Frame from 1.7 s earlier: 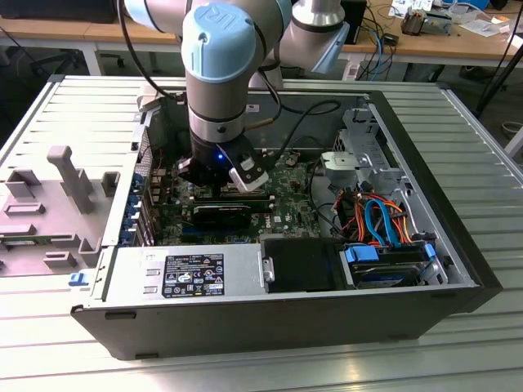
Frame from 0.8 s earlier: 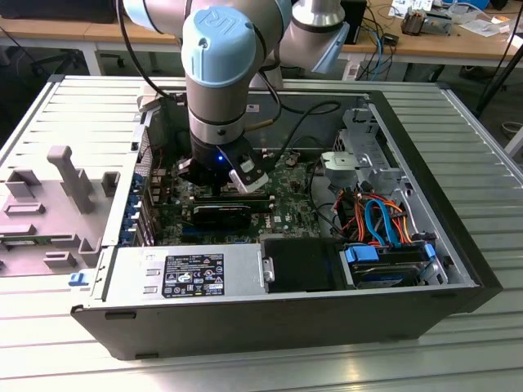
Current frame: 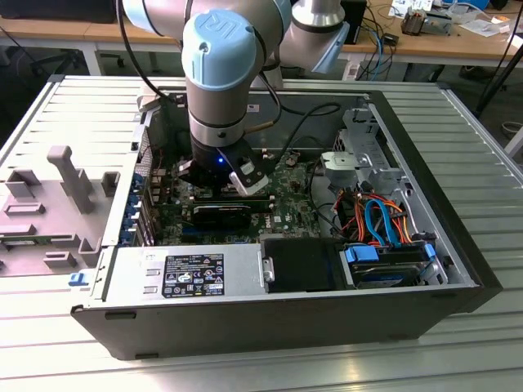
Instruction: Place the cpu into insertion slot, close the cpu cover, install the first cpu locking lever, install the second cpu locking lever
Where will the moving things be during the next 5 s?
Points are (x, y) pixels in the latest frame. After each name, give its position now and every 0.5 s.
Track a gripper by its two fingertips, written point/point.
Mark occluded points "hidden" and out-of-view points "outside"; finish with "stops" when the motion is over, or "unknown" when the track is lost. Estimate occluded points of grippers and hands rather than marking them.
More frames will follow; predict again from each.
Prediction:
gripper: (218, 193)/(217, 193) (217, 192)/(217, 192) (218, 190)/(217, 190) (218, 191)/(217, 191) (218, 192)/(217, 192) (218, 192)/(217, 192) (218, 192)/(217, 192) (218, 192)/(217, 192) (218, 188)/(217, 188) (217, 184)/(217, 184) (217, 177)/(217, 177)

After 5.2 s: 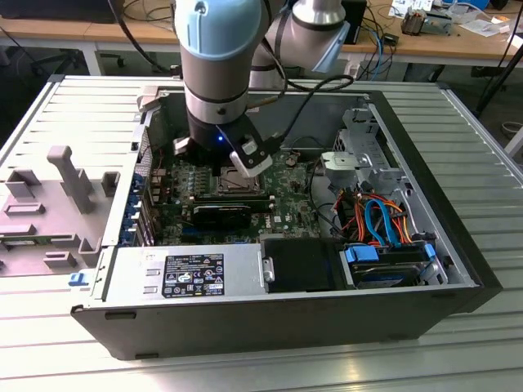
gripper: (217, 173)/(217, 173) (217, 173)/(217, 173) (218, 181)/(218, 181) (219, 193)/(219, 193) (218, 199)/(218, 199) (224, 197)/(224, 197) (240, 189)/(239, 189) (254, 186)/(253, 186) (257, 186)/(257, 186) (257, 187)/(257, 187) (263, 188)/(263, 188)

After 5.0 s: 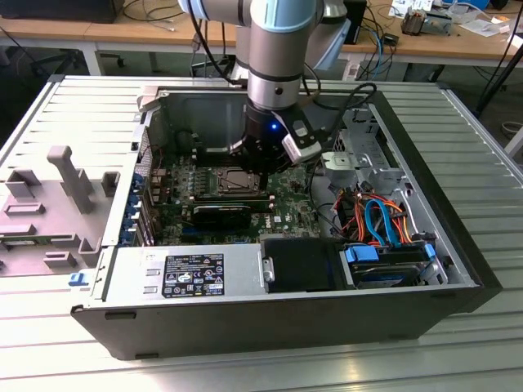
gripper: (263, 188)/(263, 188) (266, 187)/(266, 187) (266, 183)/(266, 183) (266, 183)/(266, 183) (264, 188)/(263, 188) (262, 191)/(262, 191) (261, 191)/(261, 191) (259, 192)/(259, 192) (257, 193)/(257, 193) (252, 193)/(252, 193) (249, 194)/(249, 194)

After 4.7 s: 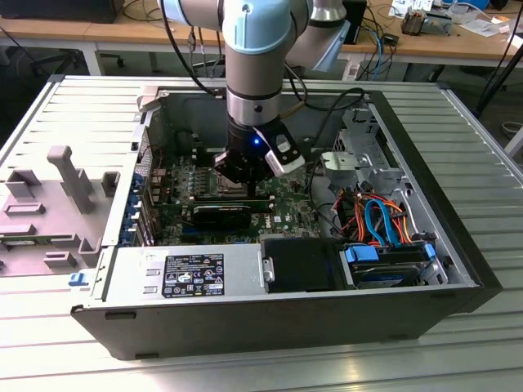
gripper: (251, 194)/(251, 194) (248, 194)/(248, 194) (245, 195)/(244, 195) (242, 195)/(241, 195) (238, 195)/(238, 195) (234, 195)/(234, 195) (231, 195)/(231, 195) (228, 196)/(227, 196) (222, 196)/(222, 196) (217, 196)/(217, 196) (217, 192)/(216, 192)

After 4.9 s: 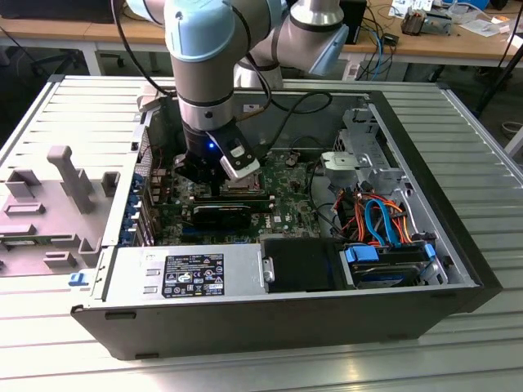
gripper: (217, 193)/(217, 193) (216, 191)/(215, 191) (215, 193)/(215, 193) (215, 191)/(215, 191) (215, 191)/(215, 191) (215, 190)/(215, 190) (215, 190)/(215, 191) (215, 192)/(215, 192) (215, 192)/(215, 192) (215, 192)/(215, 192) (215, 179)/(215, 179)

